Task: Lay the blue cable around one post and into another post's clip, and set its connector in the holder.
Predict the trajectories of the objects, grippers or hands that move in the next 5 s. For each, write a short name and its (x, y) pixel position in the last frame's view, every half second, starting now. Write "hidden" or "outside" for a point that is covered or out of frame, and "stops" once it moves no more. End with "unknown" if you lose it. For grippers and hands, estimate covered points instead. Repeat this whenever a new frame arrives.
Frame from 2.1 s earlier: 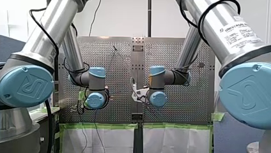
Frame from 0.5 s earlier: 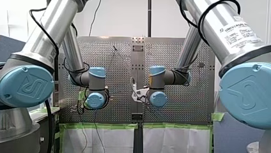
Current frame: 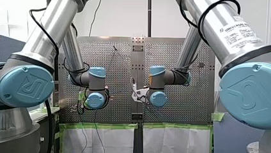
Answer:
thin blue cable: (97, 120) (97, 120) (97, 120) (98, 120) (103, 118) (107, 115) (109, 111) (107, 103) (101, 94) (99, 89) (99, 88)
robot's left gripper: (106, 93) (106, 93) (106, 93) (106, 93) (115, 87) (119, 91) (120, 78) (116, 58) (107, 44) (106, 37) (102, 35)
robot's right gripper: (147, 91) (147, 91) (147, 90) (147, 90) (147, 91) (147, 91) (147, 80) (145, 59) (150, 35) (147, 22) (145, 26)

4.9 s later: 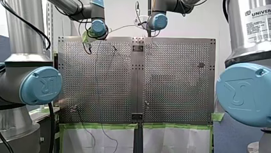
thin blue cable: (99, 88) (102, 88) (102, 88) (105, 93) (107, 97) (111, 97) (116, 94) (120, 94) (123, 94) stops
robot's left gripper: (103, 35) (101, 35) (102, 40) (106, 50) (107, 54) stops
robot's right gripper: (146, 25) (143, 27) (143, 26) (145, 34) (149, 46) (155, 62) (166, 84) (173, 103) (180, 116) (178, 118) (178, 127)

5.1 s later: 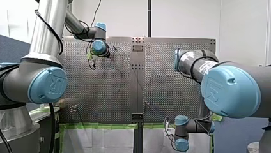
robot's right gripper: (178, 128) (179, 138) outside outside outside (180, 146) (181, 138) (178, 121) (177, 106) (177, 94) (176, 104)

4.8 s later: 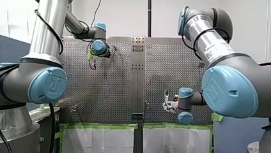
robot's left gripper: (108, 54) (107, 55) (108, 56) (109, 56) (109, 54) (109, 54) (108, 55) (106, 52) (108, 52) (105, 53) (100, 54)
robot's right gripper: (177, 99) (176, 106) stops

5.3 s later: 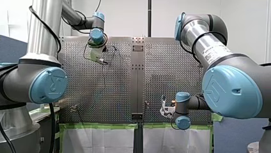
robot's left gripper: (103, 50) (102, 45) (104, 51) (105, 59) (105, 60) (107, 61) (106, 62) (106, 60) (111, 59) (111, 58) (109, 56)

